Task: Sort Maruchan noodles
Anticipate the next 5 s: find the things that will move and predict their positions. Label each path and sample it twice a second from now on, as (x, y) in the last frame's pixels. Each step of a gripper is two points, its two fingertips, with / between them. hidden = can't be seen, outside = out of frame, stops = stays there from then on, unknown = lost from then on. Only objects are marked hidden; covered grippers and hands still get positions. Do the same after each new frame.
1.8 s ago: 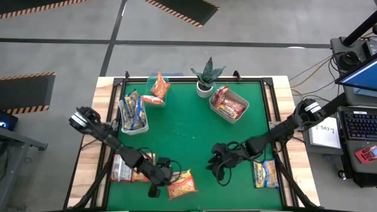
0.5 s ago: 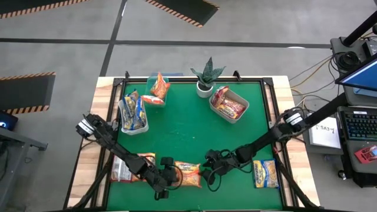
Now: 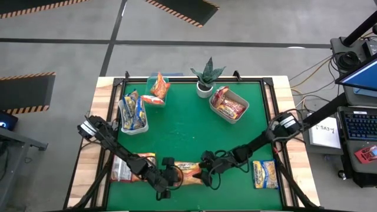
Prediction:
orange noodle packet: (188, 174) (187, 171) (187, 171) (187, 168) (187, 150) (188, 115) (187, 89) (188, 87) (190, 85) stops
robot's left gripper: (181, 181)/(181, 181) (183, 178)/(183, 178) (184, 176)/(184, 176) (182, 175)/(182, 175) (176, 139)/(176, 139) (170, 96)/(170, 96) (163, 73)/(163, 73) (165, 72)/(165, 73) (164, 69)/(164, 76) (165, 72)/(165, 79) (163, 77)/(163, 83)
robot's right gripper: (192, 176)/(195, 168) (191, 171)/(192, 164) (190, 169)/(191, 165) (190, 166)/(190, 166) (190, 150)/(190, 150) (191, 114)/(191, 114) (188, 79)/(188, 79) (190, 69)/(190, 69) (192, 79)/(192, 79) stops

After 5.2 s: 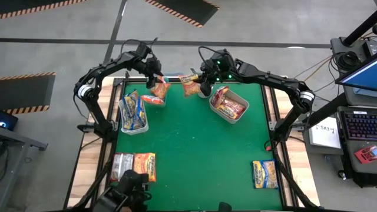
orange noodle packet: (191, 85) (191, 85) (185, 81) (178, 77) (171, 75) (165, 79) (162, 83) (160, 84) stops
robot's left gripper: (163, 77)/(163, 83) (163, 77)/(163, 84) (164, 80)/(164, 85) (162, 84)/(162, 84) (160, 89)/(160, 89) (156, 91)/(156, 91) (155, 89)/(155, 89) (161, 74)/(161, 74) (164, 74)/(165, 79) (160, 72)/(162, 78) (153, 76)/(154, 76)
robot's right gripper: (194, 80)/(194, 80) (194, 81)/(194, 81) (194, 82)/(194, 82) (185, 75)/(185, 75) (173, 69)/(173, 69) (168, 73)/(168, 73) (164, 76)/(164, 76) (163, 81)/(163, 81) (163, 82)/(164, 79) (163, 83)/(164, 79) (165, 81)/(166, 76)

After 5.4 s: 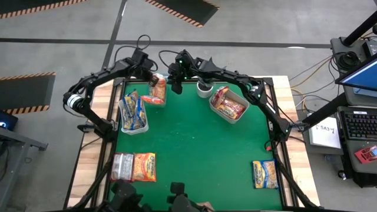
blue noodle packet: (266, 174) (266, 174) (266, 174) (266, 174) (266, 174) (266, 174) (258, 171) (230, 152) (213, 141) stops
robot's left gripper: (152, 77)/(152, 77) (153, 74)/(154, 74) (155, 70)/(156, 71) (169, 91)/(169, 93) (170, 109)/(169, 111) (172, 115)/(171, 117) (172, 115)/(172, 117) (173, 113)/(173, 115) (185, 125)/(185, 127) (200, 132)/(199, 134) (204, 138)/(203, 140)
robot's right gripper: (168, 82)/(168, 78) (167, 82)/(168, 78) (168, 79)/(169, 76) (179, 104)/(179, 101) (214, 141)/(214, 140) (256, 170)/(256, 169) (266, 179)/(267, 179) (217, 149)/(218, 148) (224, 140)/(224, 140) (226, 138)/(228, 137) (221, 139)/(228, 136)

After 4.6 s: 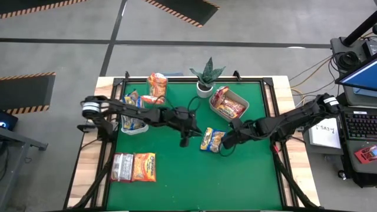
blue noodle packet: (213, 141) (213, 141) (213, 141) (212, 140) (211, 139) (209, 135) (208, 131) (206, 129) (204, 127) (199, 123) (175, 111)
robot's left gripper: (202, 134)/(201, 136) (204, 140)/(204, 141) (206, 138)/(206, 139) (207, 139)/(207, 140) (207, 139)/(206, 140) (202, 133)/(202, 135) (194, 124)/(194, 127) (195, 117)/(194, 128) (197, 121)/(196, 131) (196, 123)/(196, 125) (177, 117)/(177, 117)
robot's right gripper: (225, 138)/(228, 135) (221, 140)/(228, 136) (217, 136)/(223, 134) (212, 140)/(217, 137) (211, 140)/(214, 137) (210, 136)/(211, 134) (207, 130)/(207, 127) (205, 127)/(205, 125) (203, 126)/(203, 123) (202, 125)/(204, 119) (209, 115)/(212, 107)

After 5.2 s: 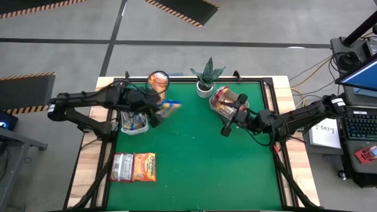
blue noodle packet: (167, 108) (147, 106) (130, 110) (127, 113) (130, 114) (132, 112) stops
red and white noodle packet: (122, 167) (122, 167) (122, 167) (122, 167) (122, 167) (122, 167) (122, 167) (122, 167) (122, 167) (122, 167) (129, 163)
robot's left gripper: (161, 109)/(161, 109) (140, 107)/(140, 107) (129, 106)/(129, 106) (122, 116)/(122, 116) (125, 112)/(125, 112) (131, 115)/(131, 115) (131, 113)/(134, 114) (130, 112)/(135, 114) (141, 110)/(146, 114) (144, 134)/(146, 138) (128, 163)/(128, 164)
robot's right gripper: (213, 110)/(217, 102) (212, 94)/(217, 86) (208, 89)/(212, 83) (209, 87)/(213, 80) (209, 86)/(213, 79) (209, 86)/(213, 80) (210, 86)/(213, 80) (210, 86)/(213, 80) (210, 86)/(213, 79) (210, 87)/(213, 80) (210, 89)/(214, 83)

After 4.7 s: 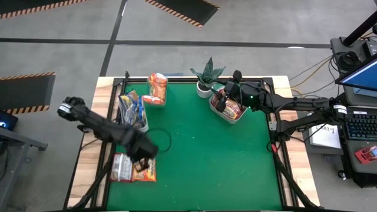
orange noodle packet: (144, 167) (155, 167) (165, 167) (172, 167) stops
red and white noodle packet: (122, 167) (135, 159) (149, 151) (159, 145) (164, 142) stops
robot's left gripper: (136, 157)/(137, 158) (125, 162)/(125, 162) (130, 161)/(130, 161) (171, 138)/(171, 138) (162, 149)/(162, 149) (161, 147)/(161, 147) (159, 150)/(159, 150) (155, 151)/(155, 151) (155, 151)/(155, 151) (158, 149)/(158, 149) (159, 149)/(159, 149)
robot's right gripper: (210, 88)/(214, 81) (210, 91)/(214, 84) (210, 91)/(214, 85) (211, 92)/(214, 85) (210, 95)/(213, 89) (204, 113)/(205, 107) (192, 120)/(193, 115) (184, 125)/(187, 119) (177, 131)/(181, 123) (173, 134)/(178, 126) (170, 138)/(174, 131)

